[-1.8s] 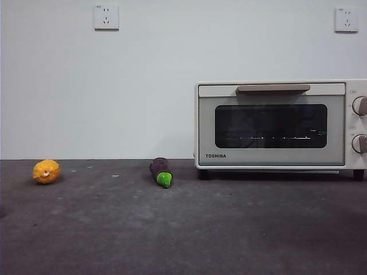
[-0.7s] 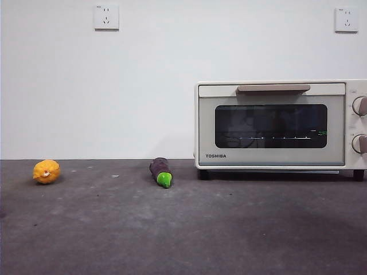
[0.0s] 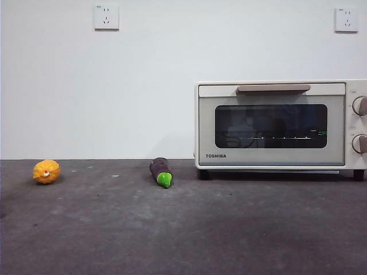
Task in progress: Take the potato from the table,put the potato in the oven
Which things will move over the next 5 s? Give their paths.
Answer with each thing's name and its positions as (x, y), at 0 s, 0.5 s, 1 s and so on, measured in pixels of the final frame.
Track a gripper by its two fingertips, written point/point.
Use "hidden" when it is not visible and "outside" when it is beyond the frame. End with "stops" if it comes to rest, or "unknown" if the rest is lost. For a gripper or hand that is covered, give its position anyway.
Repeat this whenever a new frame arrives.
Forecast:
left gripper: outside outside outside (42, 13)/(43, 10) (94, 9)/(95, 6) (149, 12)/(150, 10) (194, 26)/(195, 23) (225, 36)/(227, 34) (248, 52)/(250, 49) (254, 77)/(256, 75) (252, 86)/(255, 84)

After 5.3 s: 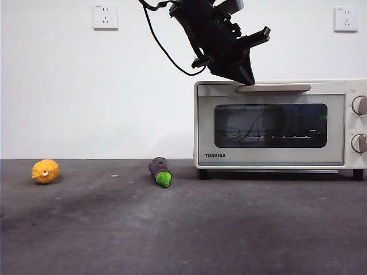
oven door with glass window: (272, 124) (274, 124) (280, 131) (284, 140) (289, 160) (288, 168) stops
left gripper: (252, 86)/(255, 84) (256, 88)/(259, 86) (277, 109)/(281, 106) (278, 134)/(282, 131) (281, 164)/(285, 162) (265, 163)/(269, 161) (257, 107)/(261, 105) outside outside outside outside

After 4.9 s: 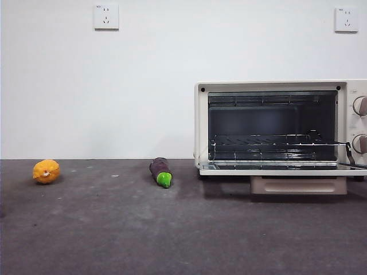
brown potato: hidden hidden hidden hidden hidden hidden hidden (5, 40) hidden (275, 34) (284, 89)
right gripper: outside outside (0, 46)/(6, 74) (0, 110)/(3, 130) (0, 169)/(0, 183) (0, 192)/(0, 200) (0, 105)/(0, 116) (0, 51)/(17, 61) outside (255, 54)/(285, 40) (263, 101)/(299, 95)

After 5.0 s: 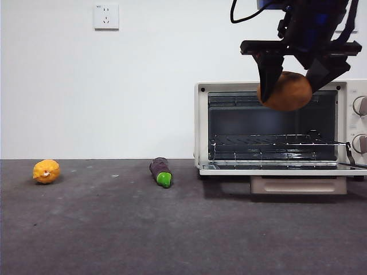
brown potato: (284, 91) (268, 121) (283, 115) (277, 126) stops
left gripper: outside outside outside outside outside outside outside (194, 78)/(197, 75) (191, 129)/(193, 126) (186, 161)/(188, 158) (187, 173)/(188, 171)
right gripper: (263, 103)/(299, 97) (248, 129)/(279, 125) (264, 121)/(295, 119) (258, 132)/(289, 130) (249, 135)/(301, 137) (274, 55)/(334, 52) outside outside outside outside outside

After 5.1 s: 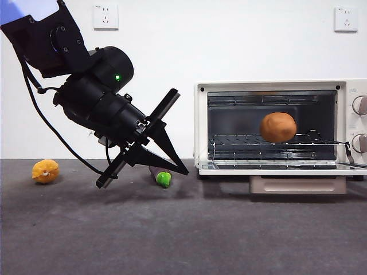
brown potato: (278, 128) (278, 128) (278, 128) (278, 126) (277, 122) (273, 121) (269, 121) stops
oven door with glass window: (288, 168) (288, 168) (288, 168) (289, 164) (288, 153) (282, 138) (274, 125) (271, 124) stops
left gripper: (187, 175)/(189, 172) (193, 195)/(195, 192) (202, 189)/(204, 186) (206, 180)/(208, 177) (211, 165)/(214, 163) (219, 138)/(221, 136) (225, 106)/(227, 103) (218, 105)/(219, 103) (218, 62)/(220, 60) outside outside

